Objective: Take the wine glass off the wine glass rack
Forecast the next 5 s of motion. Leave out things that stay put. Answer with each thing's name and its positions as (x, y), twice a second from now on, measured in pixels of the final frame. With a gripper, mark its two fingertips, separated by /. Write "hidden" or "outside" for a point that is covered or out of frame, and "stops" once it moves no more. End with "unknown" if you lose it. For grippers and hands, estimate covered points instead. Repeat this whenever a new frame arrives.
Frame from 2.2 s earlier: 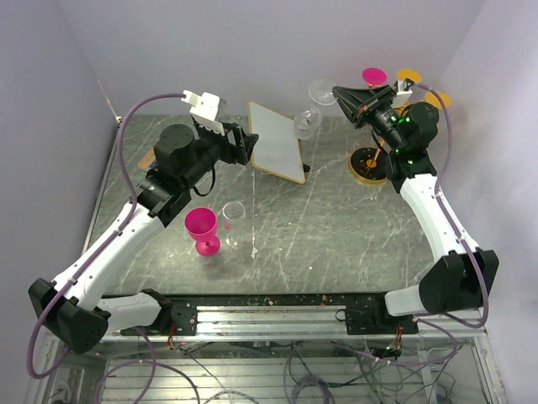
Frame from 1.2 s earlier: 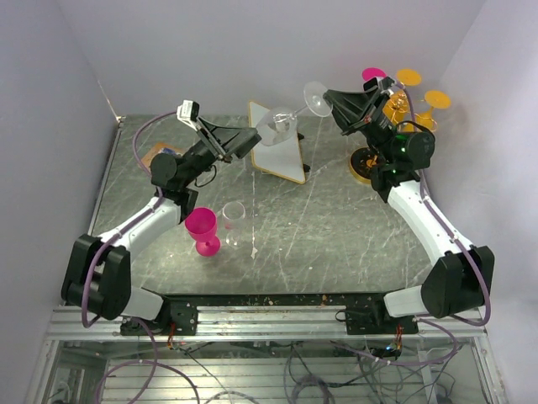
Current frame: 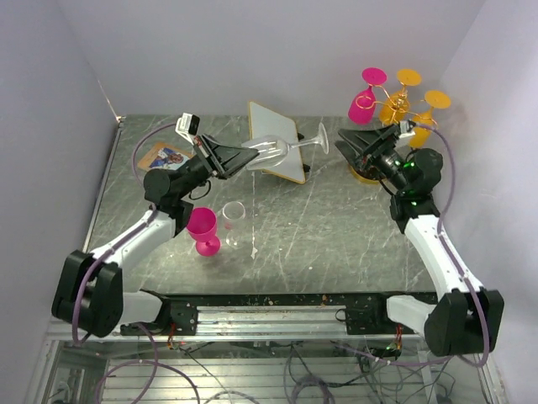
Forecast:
clear wine glass: (278, 150) (287, 171) (270, 214) (269, 217) stops
robot's left gripper: (256, 151)/(256, 151) (283, 168)/(283, 168) (281, 219)/(281, 219) (277, 221)/(277, 221) (272, 219)/(279, 223) (265, 170)/(285, 178) (256, 129)/(278, 138) (255, 136)/(275, 147) stops
robot's right gripper: (340, 131)/(337, 141) (364, 154)/(382, 169) (371, 156)/(395, 168) (372, 157)/(397, 169) (379, 150)/(406, 161) (393, 131)/(423, 143) (405, 96)/(432, 115) (428, 95)/(445, 121) (445, 93)/(454, 118) (446, 97)/(452, 112) (445, 102)/(447, 108)

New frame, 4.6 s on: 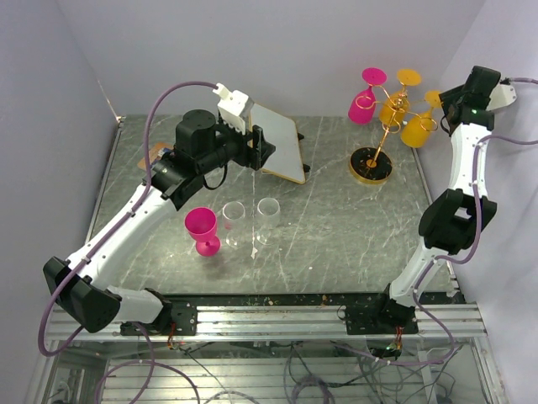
orange wine glass: (423, 121) (422, 123) (424, 124) (426, 123) (427, 123) (426, 127) (444, 141) (428, 161) (355, 155) (298, 137) (292, 137)
robot's left gripper: (254, 135)/(274, 147) (254, 135)/(274, 147) (254, 135)/(274, 147) (254, 135)/(274, 147) (254, 135)/(274, 147) (254, 135)/(274, 147) (255, 136)/(275, 148) (256, 137)/(276, 148) (250, 147)/(270, 155) (252, 155)/(260, 152) (267, 148)/(265, 147)
robot's right gripper: (446, 99)/(450, 112) (445, 102)/(447, 106) (446, 98)/(447, 101) (445, 96)/(445, 97) (438, 93)/(438, 94) (439, 103)/(439, 104) (464, 109)/(464, 110) (451, 141)/(451, 142) (367, 135)/(367, 136) (331, 113)/(331, 113) (333, 111)/(332, 112)

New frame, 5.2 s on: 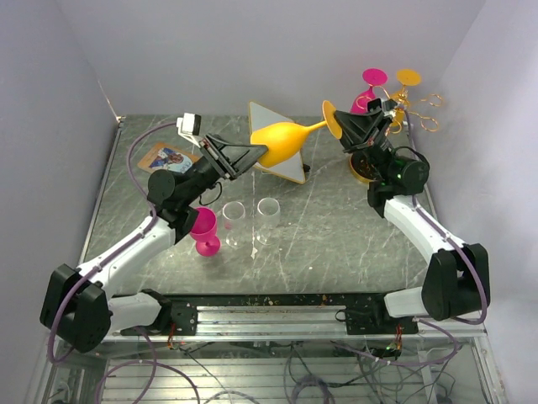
orange wine glass: (290, 140) (267, 145) (235, 161) (216, 184) (219, 195) stops
robot's left gripper: (268, 147)/(266, 147) (261, 153)/(261, 153) (233, 158)/(233, 158) (229, 186)/(229, 186) (233, 195)/(233, 195) (228, 195)/(236, 198) (228, 120)/(249, 126) (221, 118)/(245, 127) (222, 119)/(246, 130) (227, 122)/(250, 132) (230, 124)/(252, 134)
robot's right gripper: (333, 112)/(332, 113) (318, 128)/(311, 137) (342, 149)/(351, 164) (351, 148)/(369, 155) (355, 147)/(376, 151) (356, 148)/(377, 152) (360, 144)/(383, 150) (385, 107)/(411, 122) (399, 71)/(426, 88) (419, 78)/(433, 96) (418, 76)/(427, 91)

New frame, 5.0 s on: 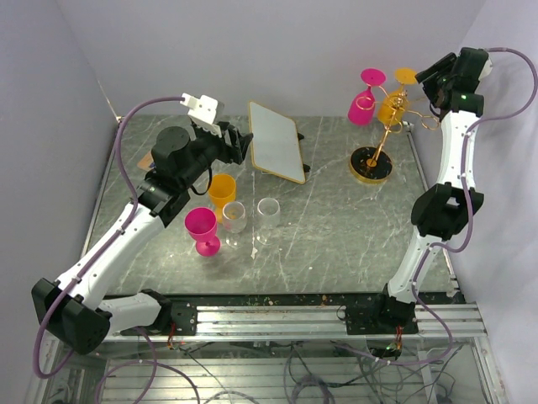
orange wine glass: (396, 98) (395, 98) (395, 98) (395, 98) (396, 98) (398, 98) (401, 100) (405, 102) (405, 102) (410, 95) (423, 70)
robot's right gripper: (418, 77)/(427, 91) (419, 73)/(426, 86) (412, 78)/(416, 88) (410, 76)/(413, 86) (405, 81)/(406, 87) (407, 82)/(407, 85) (409, 80)/(409, 83) (409, 83)/(409, 84) (411, 82)/(411, 83) (419, 76)/(418, 77) (427, 57)/(428, 57)

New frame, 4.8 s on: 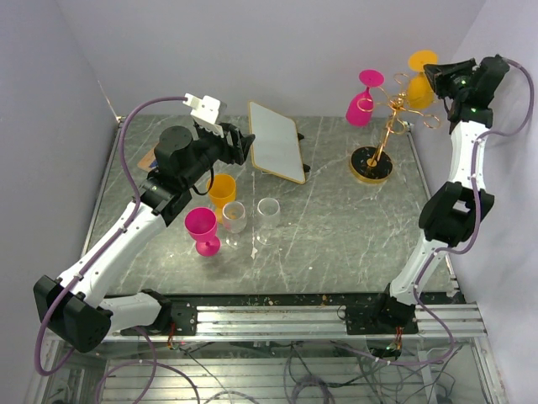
orange wine glass: (421, 82) (426, 54) (424, 36) (338, 88) (298, 101) (276, 109) (258, 115) (212, 143) (220, 157) (229, 164) (235, 167)
robot's left gripper: (233, 126)/(254, 136) (233, 126)/(255, 136) (242, 125)/(264, 135) (257, 135)/(269, 137) (255, 122)/(254, 122) (253, 123)/(252, 124) (241, 124)/(241, 124) (217, 144)/(217, 144) (229, 155)/(229, 155) (241, 164)/(242, 164) (233, 155)/(248, 160)
robot's right gripper: (425, 67)/(425, 68) (428, 51)/(428, 51) (428, 40)/(428, 40) (356, 91)/(356, 92) (340, 105)/(339, 105) (325, 107)/(324, 107) (332, 102)/(325, 114) (349, 101)/(361, 112) (355, 104)/(377, 112) (364, 99)/(389, 108) (368, 82)/(394, 94)

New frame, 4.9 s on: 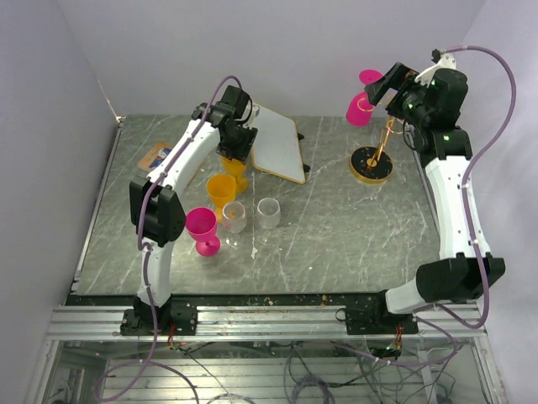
pink wine glass: (363, 100) (363, 100) (363, 100) (363, 100) (363, 100) (363, 100) (364, 100) (365, 100) (355, 99) (349, 90) (350, 93)
robot's left gripper: (234, 159)/(247, 164) (225, 135)/(245, 142) (229, 143)/(248, 149) (231, 142)/(250, 149) stops
robot's right gripper: (367, 87)/(393, 98) (369, 62)/(392, 72) (370, 69)/(392, 76) (372, 72)/(391, 78) (369, 72)/(389, 77) (352, 68)/(374, 68) (348, 73)/(370, 70) (355, 77)/(370, 75) (362, 71)/(366, 71) (371, 67)/(372, 67) (372, 69)/(374, 69)

